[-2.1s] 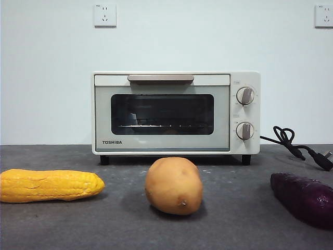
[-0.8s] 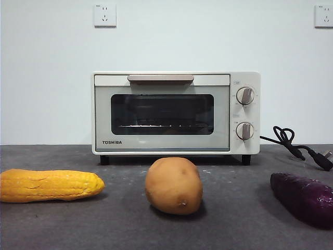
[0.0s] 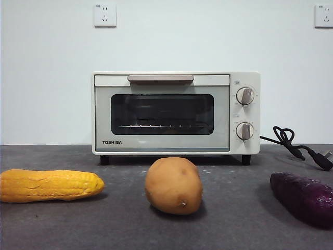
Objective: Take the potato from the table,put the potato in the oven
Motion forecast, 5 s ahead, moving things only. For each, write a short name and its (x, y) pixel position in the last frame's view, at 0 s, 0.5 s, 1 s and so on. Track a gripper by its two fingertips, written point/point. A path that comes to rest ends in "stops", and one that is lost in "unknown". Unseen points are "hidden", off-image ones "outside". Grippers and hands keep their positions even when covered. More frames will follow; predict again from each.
oven door with glass window: (162, 113) (162, 113) (162, 113) (162, 113) (162, 113) (162, 113) (162, 113) (162, 113) (161, 116) (161, 134) (160, 157)
left gripper: outside outside outside outside (129, 38)/(131, 35) (142, 63)/(144, 60) (146, 74)/(148, 72) (152, 77)/(154, 75) (162, 90)/(164, 87) (154, 116)/(156, 113) (150, 97)/(152, 95)

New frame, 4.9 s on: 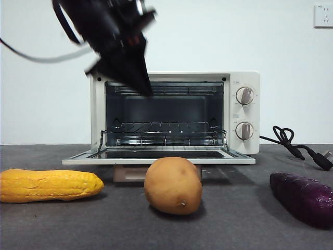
brown potato: (174, 186) (174, 186) (174, 186) (172, 187) (166, 150) (174, 94) (198, 105) (195, 113) (195, 116) stops
left gripper: (150, 97)/(152, 95) outside outside outside outside outside outside outside outside outside (63, 36)/(66, 34)
right gripper: outside (254, 23)/(291, 59) (172, 99)/(232, 126) (146, 172)/(209, 176) (141, 155)/(193, 157) (154, 93)/(194, 104) (181, 104)/(214, 115) (177, 109)/(210, 122) (179, 99)/(215, 114) (199, 71)/(239, 86) (226, 47)/(271, 61)

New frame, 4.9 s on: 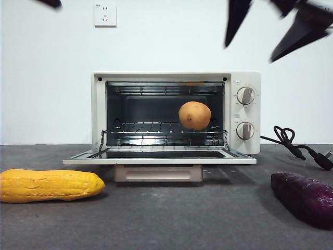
brown potato: (195, 116) (195, 116) (195, 116) (195, 115) (194, 111) (191, 109) (190, 113) stops
oven door with glass window: (160, 157) (160, 157) (160, 157) (161, 156) (162, 134) (162, 113) stops
left gripper: (59, 8)/(61, 6) (73, 101)/(75, 99) (74, 157)/(76, 155) (79, 167)/(81, 164) (95, 146)/(96, 143) (107, 113)/(108, 110) (105, 98)/(106, 95) outside outside outside outside

